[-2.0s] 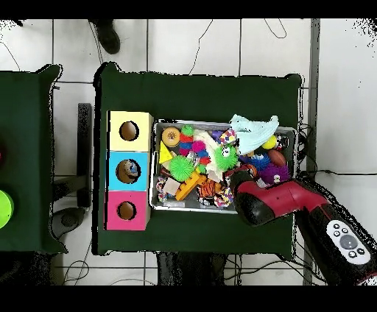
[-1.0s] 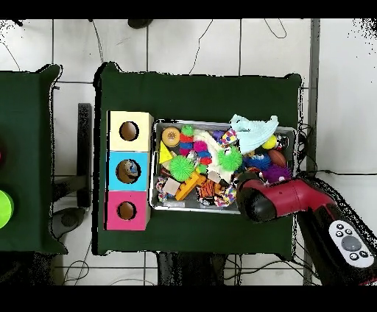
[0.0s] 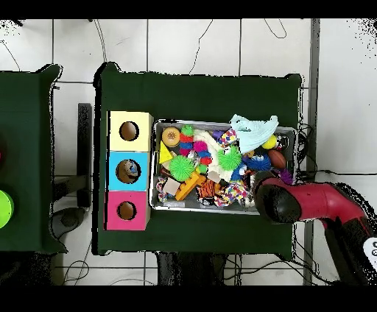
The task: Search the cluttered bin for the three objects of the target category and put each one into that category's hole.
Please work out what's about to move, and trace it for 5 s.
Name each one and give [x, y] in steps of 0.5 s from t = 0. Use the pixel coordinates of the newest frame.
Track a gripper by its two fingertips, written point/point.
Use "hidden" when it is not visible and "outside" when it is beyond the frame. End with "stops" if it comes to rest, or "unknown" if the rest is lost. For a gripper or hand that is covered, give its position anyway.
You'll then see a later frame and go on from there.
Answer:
light blue cloth: [252, 133] [252, 133] [252, 132] [252, 131] [252, 131] [252, 131] [252, 131] [254, 131] [260, 131] [265, 132] [266, 133]
gripper: [258, 169]/[258, 169] [253, 158]/[253, 158] [245, 145]/[245, 145] [237, 141]/[249, 138] [239, 142]/[251, 138] [238, 140]/[250, 135] [241, 139]/[252, 134] [252, 136]/[262, 130] [268, 139]/[279, 134] [277, 144]/[289, 143] [268, 149]/[278, 150]

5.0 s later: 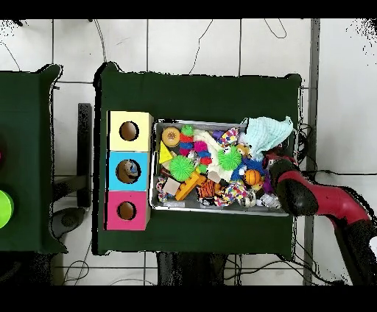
light blue cloth: [266, 134] [263, 137] [262, 138] [257, 143] [248, 150] [242, 155] [235, 160] [227, 164] [224, 165] [223, 167] [224, 170]
green spiky toy with eyes: [229, 158] [224, 155] [222, 155] [220, 154] [217, 156] [216, 158] [216, 157] [215, 156] [216, 156] [217, 156] [219, 157]
small orange basketball: [253, 177] [247, 179] [247, 180] hidden hidden [245, 184] stops
orange toy brick: [190, 185] [190, 185] [190, 185] [189, 185] [186, 186] [184, 186] [183, 186] stops
gripper: [266, 148]/[277, 149] [242, 154]/[252, 154] [239, 156]/[250, 156] [232, 163]/[242, 162] [218, 170]/[229, 168] [217, 176]/[228, 174] [209, 179]/[220, 177] [199, 177]/[210, 176] [197, 180]/[208, 179] [195, 184]/[206, 183] [200, 190]/[211, 190]

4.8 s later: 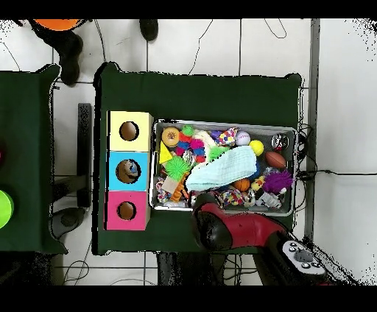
gripper: [197, 187]/[208, 186] [203, 196]/[215, 196] [212, 201]/[224, 202] [222, 203]/[234, 203] [238, 202]/[250, 201] [257, 199]/[269, 198] [269, 190]/[282, 189] [270, 178]/[283, 178] [268, 171]/[280, 170] [261, 165]/[273, 163] [263, 164]/[275, 162]

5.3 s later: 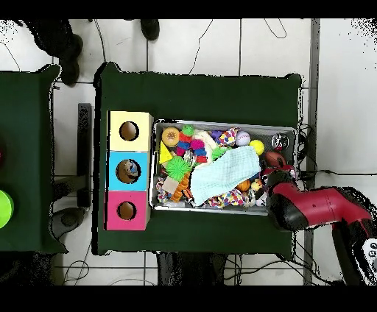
purple spiky toy: [279, 180] [277, 180] [276, 182] [275, 186] [272, 190] [268, 191] [269, 190] [273, 188] [269, 183] [267, 177] [269, 177]
gripper: [269, 161]/[281, 158] [279, 159]/[291, 157] [277, 170]/[288, 168] [274, 173]/[285, 172] [267, 177]/[278, 177] [258, 182]/[270, 183] [259, 183]/[270, 184] [265, 179]/[277, 181] [263, 175]/[275, 176] [252, 167]/[263, 166] [245, 166]/[256, 165]

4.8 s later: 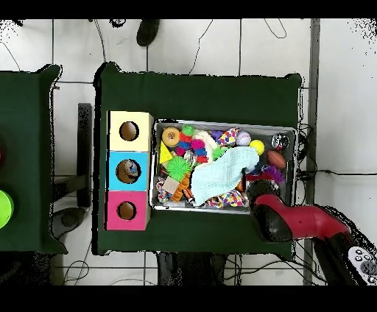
light blue cloth: [222, 174] [219, 174] [219, 174] [221, 174] [221, 174] [221, 174] [221, 174] [221, 174] [221, 174] [214, 172] [209, 176]
purple spiky toy: [269, 176] [270, 178] [270, 178] [269, 178] [270, 179] [267, 178] [264, 175] [262, 173] [260, 171] [241, 171] [235, 180]
gripper: [247, 165]/[258, 164] [236, 169]/[248, 169] [240, 167]/[252, 166] [268, 176]/[280, 176] [275, 181]/[287, 181] [267, 180]/[278, 181] [265, 176]/[275, 176] [269, 174]/[269, 174] [261, 172]/[261, 172] [233, 168]/[233, 168] [223, 180]/[223, 180]

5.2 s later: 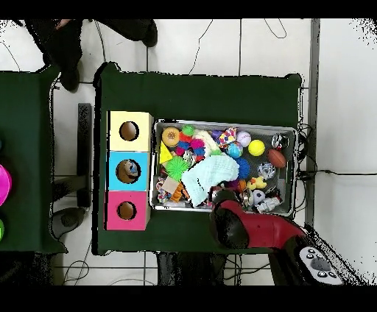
gripper: [224, 181]/[224, 181] [230, 181]/[230, 181] [225, 181]/[236, 182] [230, 179]/[241, 180] [254, 178]/[265, 181] [263, 173]/[275, 175] [260, 162]/[272, 162] [259, 151]/[271, 151] [265, 149]/[277, 148] [271, 155]/[283, 155] [276, 160]/[288, 161]

